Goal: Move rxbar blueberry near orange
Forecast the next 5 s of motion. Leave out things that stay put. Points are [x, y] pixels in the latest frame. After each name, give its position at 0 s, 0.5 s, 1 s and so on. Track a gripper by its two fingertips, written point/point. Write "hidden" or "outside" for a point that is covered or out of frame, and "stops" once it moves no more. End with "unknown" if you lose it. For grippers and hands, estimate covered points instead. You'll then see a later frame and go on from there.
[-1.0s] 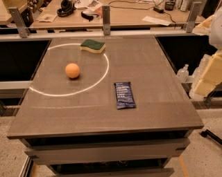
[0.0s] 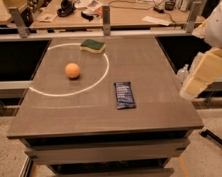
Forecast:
robot gripper with pale yellow fingers: [186, 96]/[195, 33] [167, 101]/[191, 40] [152, 107]/[186, 48] [146, 109]/[184, 50] [141, 109]/[181, 53] [134, 108]/[175, 57] [123, 106]/[167, 62] [112, 105]/[158, 66] [105, 103]/[153, 71] [102, 103]/[145, 76] [105, 103]/[138, 83]

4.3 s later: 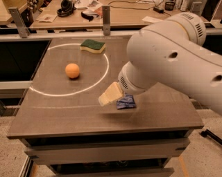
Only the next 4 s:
dark blue RXBAR snack bar: [125, 95] [122, 96] [119, 97] [120, 96] [126, 92] [125, 80] [120, 75] [118, 89] [117, 94]
robot gripper with pale yellow fingers: [101, 103]/[148, 74] [104, 103]/[141, 81] [107, 103]/[134, 88] [113, 101]/[129, 92] [120, 98]/[129, 91] [122, 81]/[127, 75] [120, 71]/[121, 67] [110, 70]/[111, 66] [104, 71]/[105, 67]

